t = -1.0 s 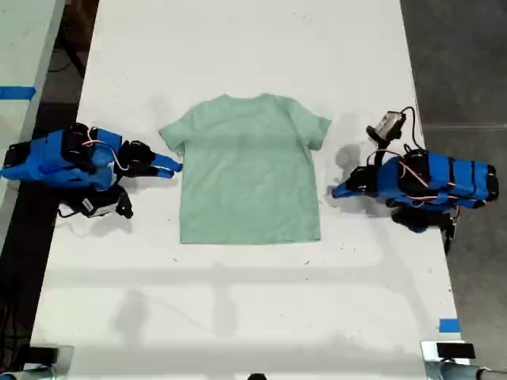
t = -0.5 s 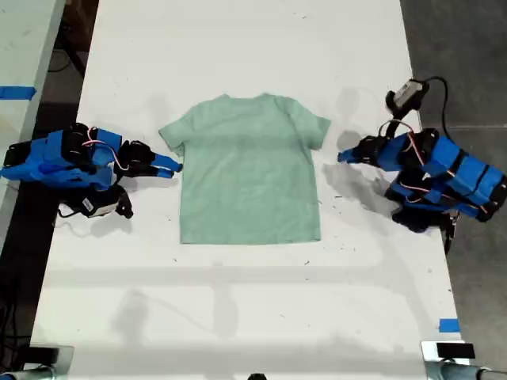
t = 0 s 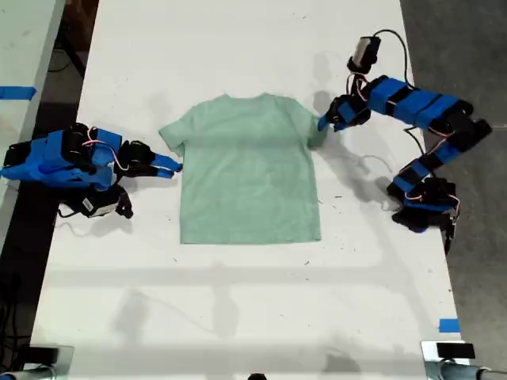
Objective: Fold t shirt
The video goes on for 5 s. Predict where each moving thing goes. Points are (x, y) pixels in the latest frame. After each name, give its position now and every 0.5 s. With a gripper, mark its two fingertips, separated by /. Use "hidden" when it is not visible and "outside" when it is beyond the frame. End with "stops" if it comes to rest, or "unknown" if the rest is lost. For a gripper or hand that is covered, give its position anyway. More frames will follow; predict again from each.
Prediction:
robot's left gripper: (177, 177)/(181, 174) (177, 177)/(181, 174) (177, 177)/(181, 174) (177, 177)/(181, 174) (177, 177)/(181, 174) (178, 165)/(181, 163) (177, 181)/(181, 178) (176, 182)/(176, 182) stops
robot's right gripper: (331, 124)/(340, 127) (325, 123)/(327, 123) (276, 135)/(278, 135) (272, 155)/(285, 152) (320, 162)/(320, 162) (332, 188)/(333, 188) (334, 189)/(335, 189) (334, 189)/(335, 189) (335, 189)/(337, 190) (334, 185)/(336, 185) (336, 189)/(337, 190)

